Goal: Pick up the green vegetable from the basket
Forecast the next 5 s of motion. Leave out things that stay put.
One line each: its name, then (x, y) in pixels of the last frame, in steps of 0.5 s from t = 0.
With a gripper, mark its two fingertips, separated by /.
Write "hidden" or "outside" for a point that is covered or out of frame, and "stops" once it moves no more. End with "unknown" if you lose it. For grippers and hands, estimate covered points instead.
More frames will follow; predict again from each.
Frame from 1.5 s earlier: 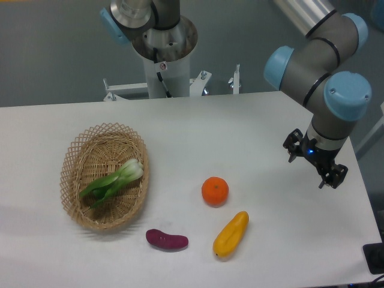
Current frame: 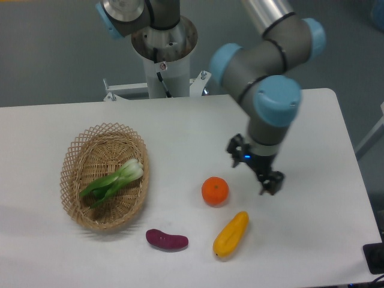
green bok choy: (113, 181) (113, 181) (113, 181) (113, 181) (113, 181) (111, 180) (120, 185) (170, 193) (249, 189) (301, 179) (315, 174)
gripper: (262, 190)/(236, 166) (192, 194)/(169, 168) (139, 195)/(119, 169) (124, 191)/(105, 166) (122, 193)/(103, 169) (110, 185)/(108, 182) (108, 186)/(106, 184) (157, 205)/(155, 204) (248, 195)/(246, 193) (297, 185)/(295, 183) (309, 180)/(307, 178)

